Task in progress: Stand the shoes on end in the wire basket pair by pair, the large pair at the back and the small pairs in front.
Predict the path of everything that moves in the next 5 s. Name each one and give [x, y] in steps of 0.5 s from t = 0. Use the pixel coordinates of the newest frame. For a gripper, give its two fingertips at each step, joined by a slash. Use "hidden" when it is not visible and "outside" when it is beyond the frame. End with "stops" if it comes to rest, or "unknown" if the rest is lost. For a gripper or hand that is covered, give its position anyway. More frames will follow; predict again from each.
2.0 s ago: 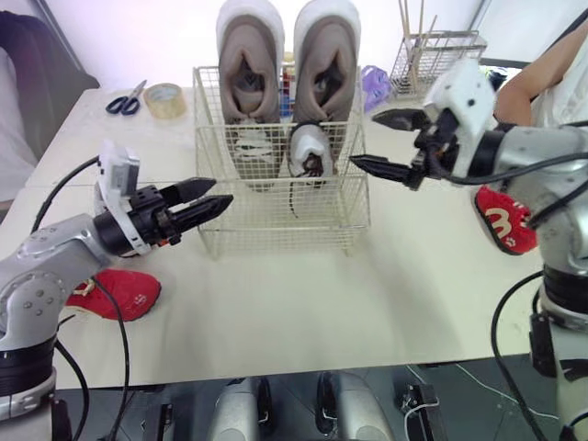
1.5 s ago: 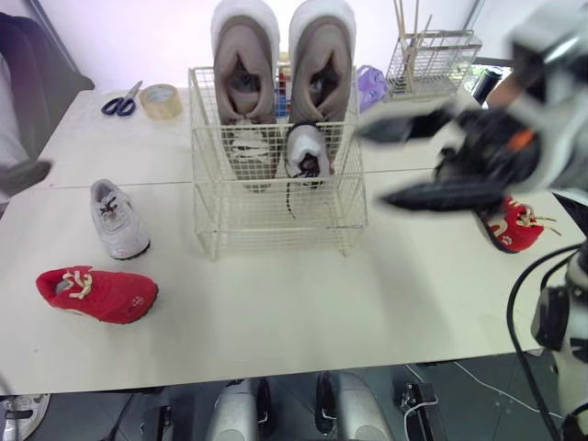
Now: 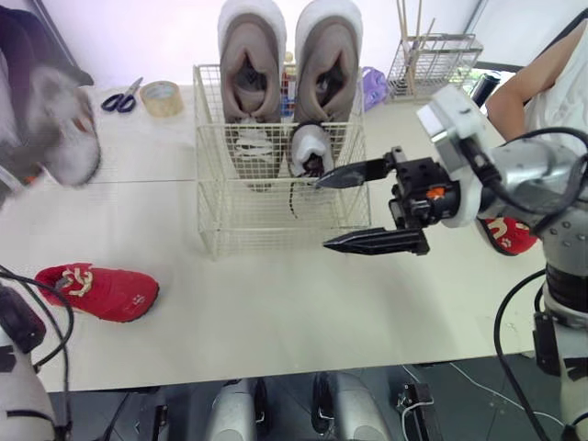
small white sneaker: [64, 126] [176, 85] [237, 93] [248, 110] [260, 127] [263, 143] [261, 158] stops
left gripper: [40, 124]/[61, 134] [143, 68]/[167, 66] [204, 88]/[226, 91] [218, 108]/[239, 113] [232, 127]/[251, 135] [231, 151]/[254, 160] [218, 178]/[250, 188] [183, 165]/[225, 194] [292, 254]/[322, 290] [314, 291]/[341, 340] [299, 289]/[326, 332]
right gripper: [313, 184]/[322, 244] [344, 156]/[346, 207] [364, 147]/[363, 196] [362, 146]/[359, 195] [359, 145]/[354, 194] [356, 146]/[350, 195] [351, 148]/[345, 196] [394, 110]/[379, 141] [570, 163]/[520, 170] [565, 265]/[516, 257] [532, 255]/[492, 247]

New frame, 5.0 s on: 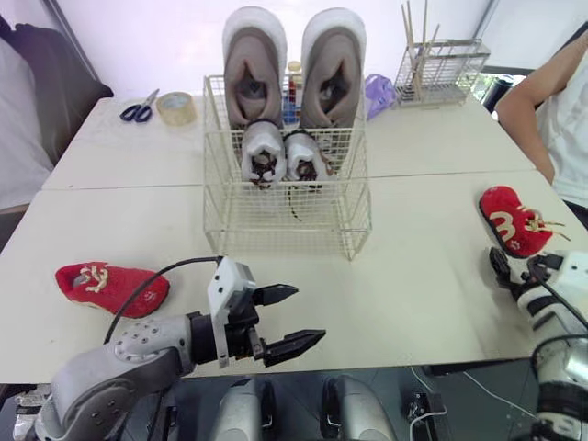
small red sneaker: [511, 221] [502, 220] [537, 101] [566, 6] [262, 140] [266, 166] [269, 156] [238, 110] [223, 71] [256, 70] [301, 85]
left gripper: [299, 289]/[326, 332] [286, 291]/[311, 333] [267, 274]/[291, 313] [248, 259]/[270, 293] [109, 183]/[121, 202] [166, 191]/[167, 223] [203, 201]/[221, 223] [193, 174]/[212, 185] [196, 144]/[213, 146] [229, 144]/[248, 139] [251, 173]/[270, 173]
right gripper: [532, 255]/[492, 247] [517, 233]/[485, 226] outside outside [296, 78]/[318, 133] [283, 91]/[317, 146] [285, 81]/[317, 140] [346, 48]/[370, 83] [359, 28]/[381, 25] [311, 26]/[331, 0] [328, 29]/[336, 15]

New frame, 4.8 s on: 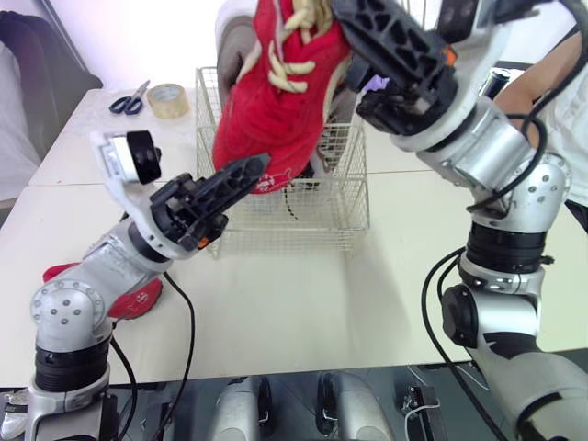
small red sneaker: [281, 85] [331, 85] [331, 139] [325, 187] [310, 201] stops
small red sneaker: [104, 293] [104, 293] [104, 293] [104, 293] [104, 293] [104, 293] [104, 293] [104, 293] [104, 293] [78, 218] [112, 120]
left gripper: [248, 164]/[270, 156] [255, 186]/[269, 198] [223, 213]/[237, 231] [197, 233]/[212, 256] [197, 231]/[212, 251] [144, 200]/[168, 215] [41, 226]/[80, 228] [17, 316]/[54, 312] [58, 291]/[83, 288] [72, 282]/[86, 288] outside
right gripper: [312, 18]/[322, 0] [351, 44]/[358, 37] [346, 105]/[352, 112] [338, 155]/[342, 176] [331, 151]/[330, 187] [350, 108]/[352, 156] [340, 101]/[370, 170] [302, 176]/[358, 252] [301, 181]/[347, 251] [312, 160]/[344, 226] [336, 119]/[354, 179]

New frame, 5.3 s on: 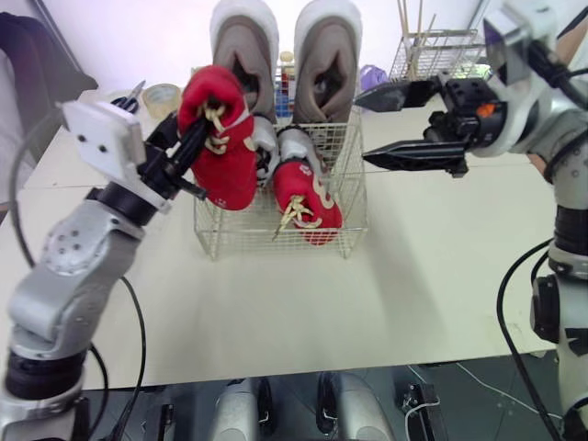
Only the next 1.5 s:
small red sneaker: [219, 138] [231, 164] [238, 189] [236, 201]
left gripper: [190, 109]/[211, 114] [203, 142]/[223, 151] [204, 169]/[232, 184] [194, 179]/[235, 202]
right gripper: [353, 101]/[361, 157] [359, 92]/[366, 147] [363, 93]/[370, 146] [364, 101]/[371, 152]

